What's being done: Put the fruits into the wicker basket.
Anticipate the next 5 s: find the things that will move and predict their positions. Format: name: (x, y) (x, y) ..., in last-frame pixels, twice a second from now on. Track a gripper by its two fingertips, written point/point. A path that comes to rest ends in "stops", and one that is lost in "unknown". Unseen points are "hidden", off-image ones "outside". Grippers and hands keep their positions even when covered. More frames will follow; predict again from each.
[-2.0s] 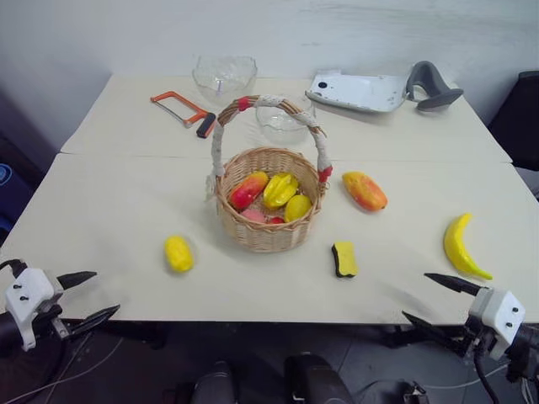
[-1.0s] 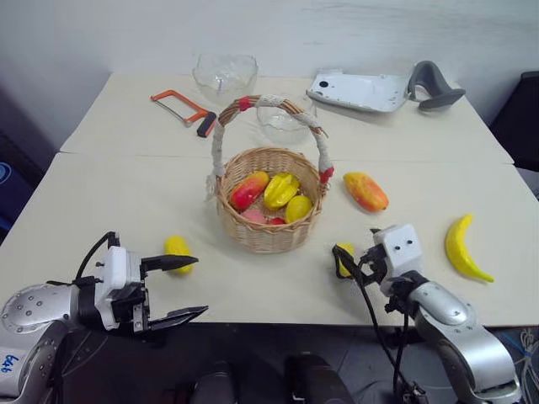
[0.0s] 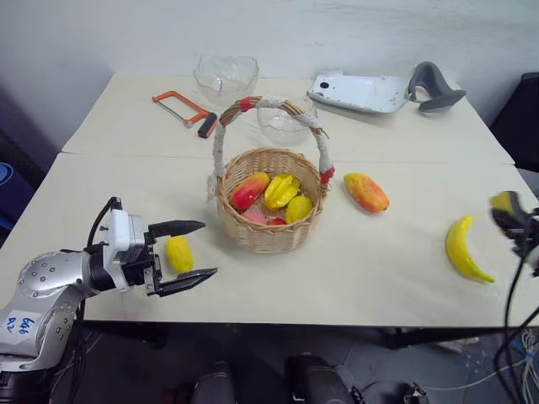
yellow and black sponge: (505, 212) (511, 252) (509, 248) (508, 250) (516, 257) (524, 263) (529, 267) (523, 259) (523, 256) (522, 252) hidden
yellow mango: (179, 254) (172, 258) (167, 260) (166, 259) (169, 252) (173, 246) (249, 179) (269, 183) (271, 191) (273, 199) (274, 199)
orange papaya: (366, 193) (359, 188) (354, 187) (354, 188) (361, 190) (367, 193) (372, 194) (366, 193) (365, 194) (364, 195) (338, 208)
yellow banana: (461, 251) (455, 243) (449, 240) (448, 242) (455, 247) (461, 252) (467, 255) (460, 249) stops
wicker basket: (270, 190) (261, 189) (256, 190) (256, 190) (263, 190) (270, 189) (275, 189) (268, 188) (265, 187) stops
left gripper: (205, 225)/(218, 269) (208, 216)/(221, 259) (102, 224)/(121, 259) (29, 246)/(47, 273) (103, 247)/(117, 263) (177, 247)/(187, 252) (246, 177)/(261, 201) (240, 177)/(253, 204) (209, 181)/(223, 214) (179, 185)/(193, 223) (197, 190)/(210, 231)
right gripper: (512, 194)/(492, 210) (515, 237)/(497, 247) (461, 227)/(440, 248) (343, 246)/(332, 298) (338, 243)/(327, 294) (333, 241)/(322, 291) (394, 221)/(361, 252) (392, 212)/(361, 236) (380, 202)/(356, 223) (369, 193)/(351, 209) (390, 213)/(369, 236)

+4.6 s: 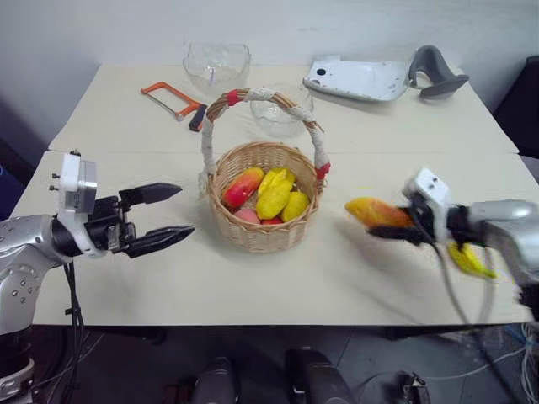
yellow and black sponge: hidden hidden hidden (513, 250) (495, 240) hidden hidden (500, 240) hidden (489, 232) (494, 236)
yellow mango: (274, 199) (274, 199) (275, 198) (273, 199) (260, 203) (262, 202) (257, 201) (259, 198) (260, 197) (258, 203) (302, 189)
orange papaya: (380, 215) (327, 207) (275, 199) (241, 197) (230, 202) (231, 201) (225, 201) (226, 200) (227, 199) (226, 202) (271, 176)
yellow banana: (461, 247) (459, 244) (457, 242) (453, 241) (438, 233) (429, 237) (331, 229) (248, 191) (233, 203) (222, 217) (263, 195)
wicker basket: (264, 185) (264, 185) (264, 184) (261, 186) (247, 190) (249, 190) (243, 189) (244, 187) (242, 187) (240, 192) (292, 168)
left gripper: (183, 189)/(195, 228) (201, 191)/(214, 232) (219, 193)/(232, 236) (244, 196)/(257, 243) (256, 199)/(267, 247) (242, 207)/(252, 253) (196, 213)/(213, 253) (166, 221)/(191, 252) (170, 219)/(194, 250) (172, 214)/(195, 246) (185, 208)/(205, 240)
right gripper: (383, 210)/(365, 231) (391, 213)/(370, 238) (399, 217)/(374, 244) (471, 249)/(431, 268) (486, 247)/(447, 258) (430, 238)/(417, 246) (350, 233)/(340, 251) (259, 190)/(253, 222) (295, 163)/(290, 197) (296, 166)/(293, 188) (336, 160)/(333, 172)

